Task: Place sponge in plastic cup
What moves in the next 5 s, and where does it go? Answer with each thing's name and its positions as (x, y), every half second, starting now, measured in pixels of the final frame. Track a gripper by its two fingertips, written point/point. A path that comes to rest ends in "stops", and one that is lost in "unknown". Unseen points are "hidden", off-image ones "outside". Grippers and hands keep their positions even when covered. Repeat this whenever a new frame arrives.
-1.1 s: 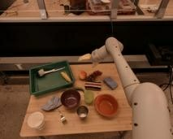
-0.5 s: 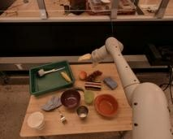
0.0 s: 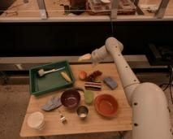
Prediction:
blue sponge: (110, 83) (110, 83) (110, 83) (110, 83) (110, 83) (110, 83) (110, 83) (110, 83) (111, 83) (109, 81) (104, 76)
robot's right gripper: (91, 67)/(80, 61) (91, 67)/(80, 61) (92, 67)/(80, 61) (101, 67)/(87, 65) (117, 70)/(101, 70) (121, 77)/(105, 79) (122, 81)/(106, 83) (121, 82)/(106, 84) (117, 82)/(106, 83) (112, 83)/(107, 84) (105, 75)/(100, 76)

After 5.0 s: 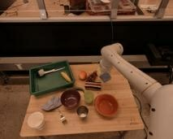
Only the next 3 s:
blue sponge: (104, 76) (91, 75) (91, 84) (91, 89) (91, 93) (91, 94) (91, 95)
robot's right gripper: (105, 75)/(100, 76) (91, 74)/(85, 76) (90, 82)/(84, 84) (90, 87)/(85, 89) (92, 90)/(84, 93) (96, 89)/(80, 95) (97, 89)/(81, 94)

